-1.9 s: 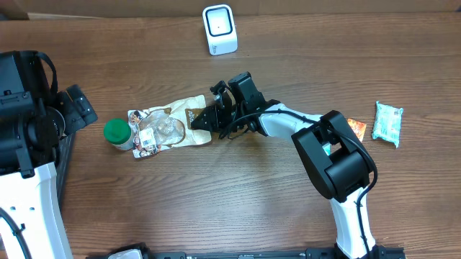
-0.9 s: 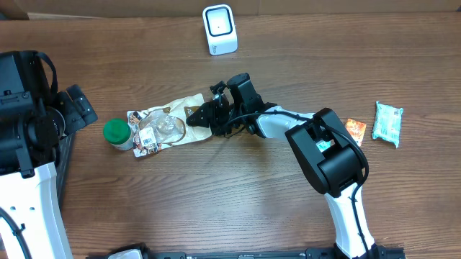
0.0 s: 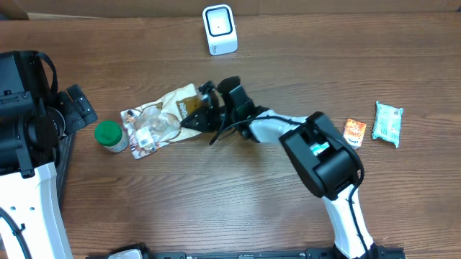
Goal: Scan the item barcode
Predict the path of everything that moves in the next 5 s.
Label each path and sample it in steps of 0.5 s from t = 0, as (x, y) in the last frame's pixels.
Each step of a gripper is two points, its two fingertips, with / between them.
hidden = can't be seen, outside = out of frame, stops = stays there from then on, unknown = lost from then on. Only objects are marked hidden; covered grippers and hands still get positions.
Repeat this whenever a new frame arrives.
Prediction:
beige snack pouch: (162, 121) (214, 111) (230, 92) (240, 80) (262, 63) (257, 59) (255, 50) (270, 32) (280, 21) (246, 11) (220, 4)
robot's right gripper: (185, 122)/(186, 122) (236, 116)/(236, 116) (250, 95)/(250, 95) (265, 80)/(265, 80) (279, 54)/(279, 54) (290, 48)/(290, 48) (252, 80)/(252, 80) (266, 80)/(266, 80) (274, 19)/(274, 19) (236, 5)/(236, 5) outside

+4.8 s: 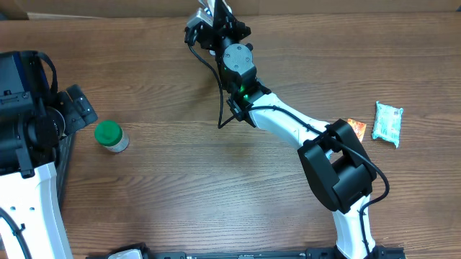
beige snack pouch: (220, 4) hidden hidden (200, 12) (200, 13) (241, 44) (292, 84) (339, 118) (359, 121) (348, 93) (348, 93)
robot's right gripper: (220, 2)/(220, 2) outside outside (192, 22)/(192, 22) (193, 23)/(193, 23) outside (318, 54)/(318, 54) (363, 90)/(363, 90) (365, 99)/(396, 124) (333, 110)/(364, 133) (330, 109)/(361, 130)

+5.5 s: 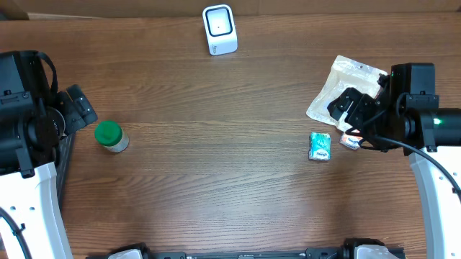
white jar with green lid: (111, 136) (111, 136) (111, 136) (111, 136) (111, 136) (111, 136) (111, 136) (114, 134) (127, 124) (154, 118) (193, 125)
robot's left gripper: (31, 132)/(78, 107) (31, 132)/(78, 107) (31, 132)/(78, 107) (42, 123)/(85, 95) (101, 117)/(106, 115) (100, 132)/(100, 132) (86, 127)/(86, 127) (86, 144)/(86, 144) (106, 127)/(106, 127) (137, 113)/(137, 113) (190, 111)/(190, 111)
robot's right gripper: (330, 109)/(361, 130) (330, 110)/(361, 131) (329, 113)/(361, 133) (330, 114)/(362, 135) (332, 118)/(366, 137) (332, 120)/(367, 138) stops

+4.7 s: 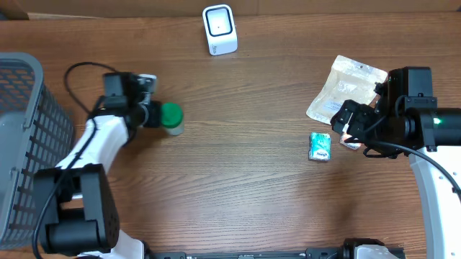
white jar with green lid: (171, 119) (207, 130) (228, 137) (228, 137) (228, 137) hidden (224, 136) stops
robot's left gripper: (158, 110)/(158, 110) (209, 117)/(209, 117) (202, 130)/(202, 130) (151, 107)/(151, 107) (95, 85)/(134, 74) stops
robot's right gripper: (333, 122)/(369, 139) (333, 122)/(369, 139) (328, 119)/(362, 135) (257, 113)/(290, 116) (212, 134)/(243, 124) (215, 144)/(239, 131) (222, 146)/(231, 128) (221, 151)/(224, 117) (214, 119)/(249, 119) (213, 119)/(244, 131) (220, 134)/(240, 139)

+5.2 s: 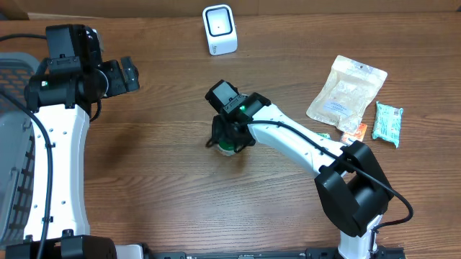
white jar with green lid: (228, 140) hidden hidden (235, 140) (233, 140) (226, 132) (220, 124) (233, 104) (239, 100) (236, 97) (229, 91)
robot's right gripper: (220, 136)/(240, 138) (223, 148)/(235, 131) (231, 151)/(230, 128) (215, 145)/(239, 122) (220, 136)/(252, 135) (226, 141)/(246, 137) (215, 129)/(234, 123) (243, 104)/(246, 94) (249, 104)/(245, 93) (243, 107)/(243, 96) (224, 82)/(242, 68)

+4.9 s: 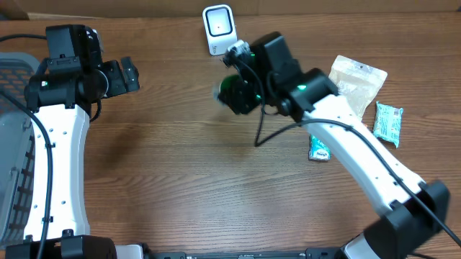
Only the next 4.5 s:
white jar with green lid: (229, 91) hidden (220, 8) (227, 17) (221, 13) (221, 19) (220, 21) hidden (257, 124) (303, 130)
robot's right gripper: (224, 95)/(241, 83) (215, 41)/(229, 23) (221, 16)/(234, 0) (225, 31)/(233, 16) (220, 18)/(227, 2) (223, 31)/(225, 16) (221, 38)/(223, 21) (221, 38)/(238, 21) (250, 126)/(269, 119) (293, 128)/(319, 127)

